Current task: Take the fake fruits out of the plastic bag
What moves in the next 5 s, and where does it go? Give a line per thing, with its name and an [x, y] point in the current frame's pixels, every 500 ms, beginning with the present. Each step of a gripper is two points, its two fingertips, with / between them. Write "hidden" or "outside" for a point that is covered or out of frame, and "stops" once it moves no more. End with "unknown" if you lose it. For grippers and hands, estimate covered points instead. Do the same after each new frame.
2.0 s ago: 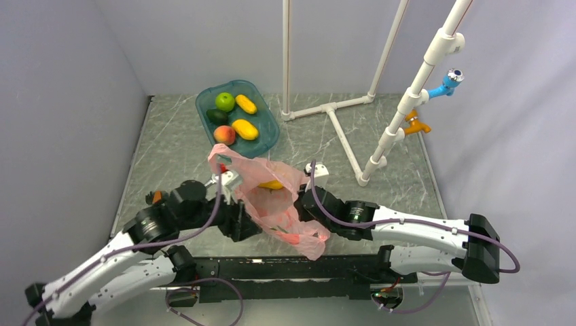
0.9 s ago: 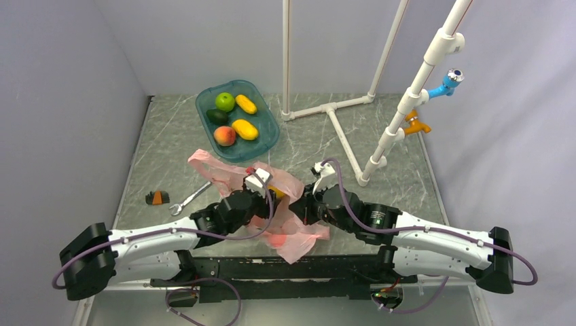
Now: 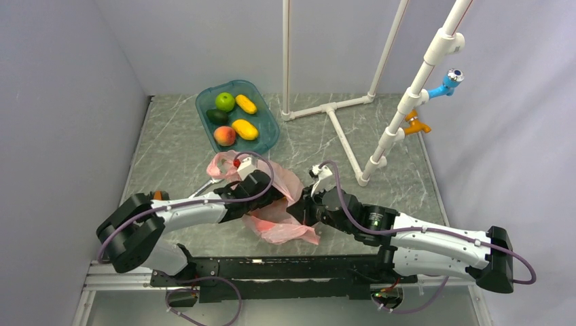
pink plastic bag: [268, 200] [273, 198] [275, 198] [273, 202] [268, 209] [268, 207] [266, 202] [280, 200] [291, 203] [290, 205] [287, 209]
yellow fake mango: hidden hidden [290, 176] [282, 178] [269, 182] [276, 181] [277, 178] [281, 176] [291, 172] [292, 173] hidden
robot's left gripper: [265, 198]/[284, 189] [275, 196]/[288, 188] [273, 188]/[280, 186] [262, 202]/[270, 202] [261, 206]/[272, 206] [252, 205]/[263, 204] [245, 205]/[258, 202] [242, 212]/[257, 209] [260, 208]/[276, 212] [258, 182]/[270, 201] [261, 172]/[277, 194]
robot's right gripper: [287, 209]/[288, 209] [290, 210]/[290, 210] [302, 215]/[303, 215] [301, 214]/[302, 214] [268, 224]/[291, 206] [267, 227]/[267, 227] [265, 209]/[274, 204] [294, 208]/[318, 204] [293, 218]/[317, 208] [289, 217]/[309, 206] [281, 222]/[299, 211]

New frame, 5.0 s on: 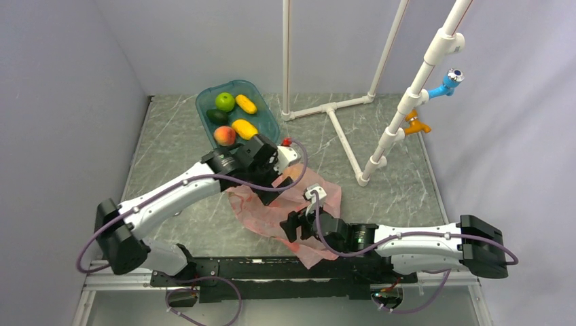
pink plastic bag: [287, 209] [287, 209] [289, 211] [290, 215] [292, 217] [292, 214] [283, 218] [282, 215] [274, 212] [269, 208] [267, 208]
yellow fake mango: hidden [292, 174] hidden [288, 189] [286, 202] hidden hidden hidden hidden [251, 214] [249, 215]
robot's left gripper: [259, 174]/[275, 196] [262, 177]/[275, 201] [264, 182]/[266, 186] [272, 188]/[272, 188] [275, 206]/[275, 206] [271, 211]/[271, 211] [266, 217]/[266, 217] [267, 212]/[267, 212] [266, 214]/[266, 214] [250, 221]/[250, 221] [237, 222]/[237, 222]
robot's right gripper: [281, 222]/[299, 211] [284, 221]/[302, 212] [284, 223]/[301, 214] [282, 213]/[299, 206] [278, 208]/[294, 201] [266, 209]/[285, 199] [258, 208]/[278, 212] [266, 206]/[280, 212] [249, 198]/[268, 205] [246, 199]/[260, 202] [261, 202]/[261, 202]

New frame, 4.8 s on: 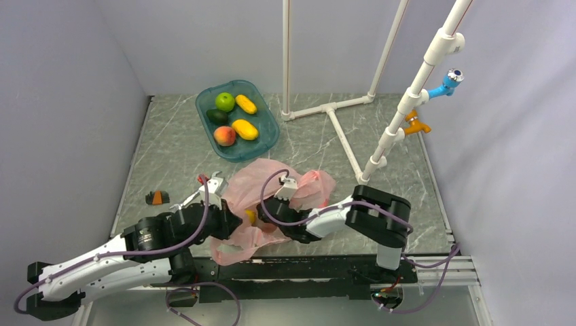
pink plastic bag: [266, 207] [267, 208] [267, 208] [264, 206] [261, 205] [258, 207] stops
yellow fake mango: [249, 216] [248, 214] [247, 212] hidden hidden hidden [213, 231] [215, 229] [217, 228] [223, 231] [229, 232]
robot's left gripper: [242, 219]/[242, 219] [233, 227]/[233, 227] [238, 226]/[238, 226] [241, 227]/[241, 227] [241, 227]/[241, 227] [228, 209]/[245, 214] [213, 209]/[237, 213] [193, 195]/[214, 191] [210, 203]/[217, 200] [226, 212]/[229, 210] [223, 208]/[231, 204]
robot's right gripper: [258, 205]/[262, 206] [258, 203]/[262, 202] [251, 205]/[264, 198] [241, 194]/[259, 183] [234, 188]/[253, 177] [234, 193]/[251, 181] [230, 199]/[248, 188] [236, 219]/[249, 216] [235, 214]/[250, 217] [228, 212]/[244, 216] [245, 217]/[246, 217]

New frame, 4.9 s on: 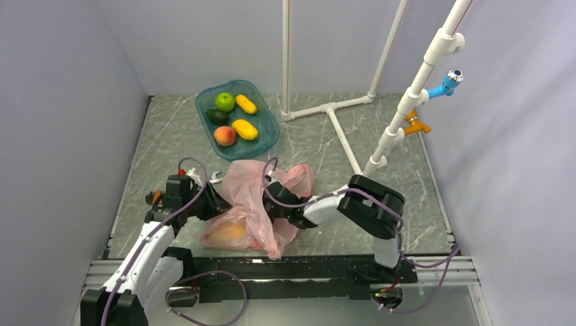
pink plastic bag: [255, 208] [256, 208] [255, 213] [253, 219] [250, 223] [255, 213] [256, 212] stops
yellow fake mango: [229, 232] [229, 232] [230, 236] [246, 237] [243, 235] [248, 216] [253, 209] [250, 207] [258, 196] [262, 163] [256, 135]
robot's left gripper: [225, 210]/[231, 206] [213, 206]/[224, 200] [209, 226]/[214, 220] [216, 236]/[220, 231] [218, 231]/[222, 225] [205, 208]/[220, 195] [214, 217]/[230, 212] [217, 225]/[232, 222] [221, 229]/[225, 229] [220, 226]/[221, 226] [219, 224]/[221, 224]
robot's right gripper: [242, 219]/[245, 219] [246, 205]/[248, 204] [236, 230]/[242, 218] [234, 244]/[237, 230] [228, 248]/[234, 232] [240, 219]/[252, 206] [248, 218]/[262, 208] [238, 212]/[253, 203] [254, 216]/[267, 204] [256, 168]/[272, 160] [243, 126]/[259, 121]

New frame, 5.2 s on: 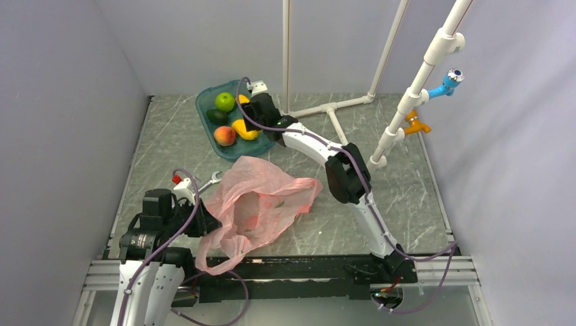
robot's left gripper: [219, 223]/[221, 223] [219, 223]/[221, 223] [219, 223]/[221, 223] [219, 223]/[221, 223] [218, 223]/[220, 223] [218, 223]/[220, 223] [218, 223]/[220, 223] [221, 216]/[222, 216] [229, 217]/[229, 217] [223, 221]/[223, 221] [224, 221]/[224, 221]
robot's right gripper: [247, 122]/[262, 118] [249, 133]/[271, 124] [261, 191]/[278, 177] [248, 216]/[259, 205] [238, 208]/[250, 200] [228, 197]/[244, 189] [228, 194]/[246, 185] [236, 188]/[256, 180] [253, 189]/[271, 181] [233, 207]/[249, 197] [227, 203]/[247, 190]

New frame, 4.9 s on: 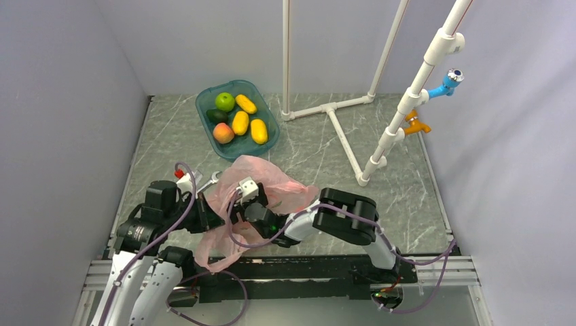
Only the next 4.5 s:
small orange-brown fake fruit: hidden hidden [230, 184] [237, 188] [249, 202] [249, 125] hidden [229, 149] stops
robot's left gripper: [224, 221]/[224, 221] [223, 219]/[223, 219] [220, 219]/[220, 219] [216, 217]/[216, 217] [216, 218]/[216, 218] [216, 217]/[216, 217] [216, 217]/[217, 217] [228, 213]/[234, 212] [226, 184]/[243, 187] [183, 162]/[209, 172]
robot's right gripper: [228, 204]/[248, 192] [220, 191]/[240, 180] [228, 182]/[233, 179] [240, 195]/[247, 190] [252, 212]/[258, 206] [249, 137]/[258, 133] [248, 137]/[256, 134] [247, 139]/[266, 131] [284, 142]/[312, 133] [336, 147]/[366, 139]

